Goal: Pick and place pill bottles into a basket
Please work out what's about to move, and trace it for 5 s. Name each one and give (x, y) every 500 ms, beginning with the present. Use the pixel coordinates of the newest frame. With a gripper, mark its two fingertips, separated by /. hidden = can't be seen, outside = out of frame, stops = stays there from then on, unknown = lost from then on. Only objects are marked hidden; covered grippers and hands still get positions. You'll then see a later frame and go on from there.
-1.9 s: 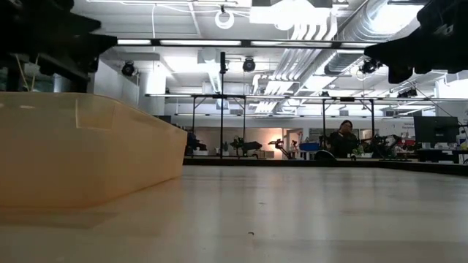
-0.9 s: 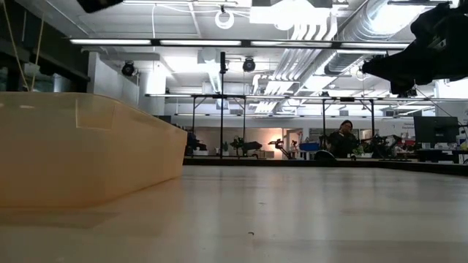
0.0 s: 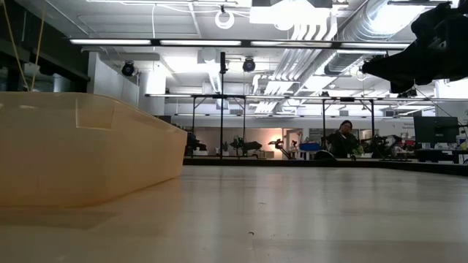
robot's left gripper: outside outside outside outside outside outside outside outside outside outside (44, 89)/(12, 77)
robot's right gripper: (363, 69)/(363, 69) (362, 70)/(362, 70) (361, 71)/(361, 71) (361, 71)/(361, 71) (361, 71)/(361, 71) (361, 71)/(361, 71) (361, 71)/(361, 71) (361, 71)/(361, 71) (361, 71)/(361, 71) (361, 74)/(361, 74) (360, 81)/(360, 81)

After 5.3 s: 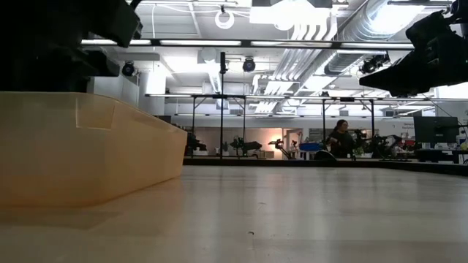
robot's left gripper: (44, 112)/(14, 105) (43, 111)/outside (99, 39)/outside outside (37, 56)/outside (28, 55)/outside (26, 75)/outside (14, 87)/outside (23, 88)/outside (22, 88)/outside outside

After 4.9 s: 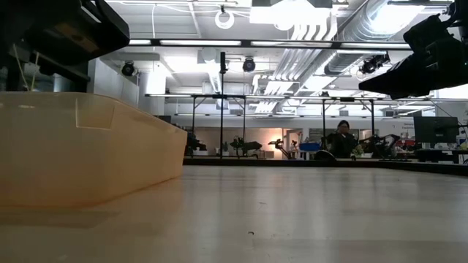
robot's left gripper: outside outside (22, 16)/outside (49, 22)/(16, 9) (106, 22)/(91, 15) (70, 28)/(63, 25) (96, 23)/(95, 22) (104, 16)/(103, 15) (115, 55)/(114, 54) (108, 65)/(106, 63) (109, 69)/(108, 68)
robot's right gripper: (359, 88)/(359, 88) (359, 88)/(359, 88) (359, 88)/(359, 88) (359, 88)/(359, 88) (359, 88)/(359, 88) (359, 88)/(359, 88) (359, 87)/(359, 87) (358, 87)/(358, 87) (359, 86)/(359, 86) (364, 50)/(364, 50) (367, 48)/(367, 48)

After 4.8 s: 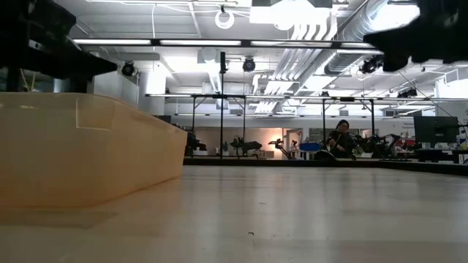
robot's left gripper: (110, 69)/(109, 69) (111, 61)/(109, 60) (108, 59)/(106, 58) (110, 60)/(103, 57) stops
robot's right gripper: (364, 41)/(364, 41) (376, 44)/(376, 44) (375, 54)/(375, 54) stops

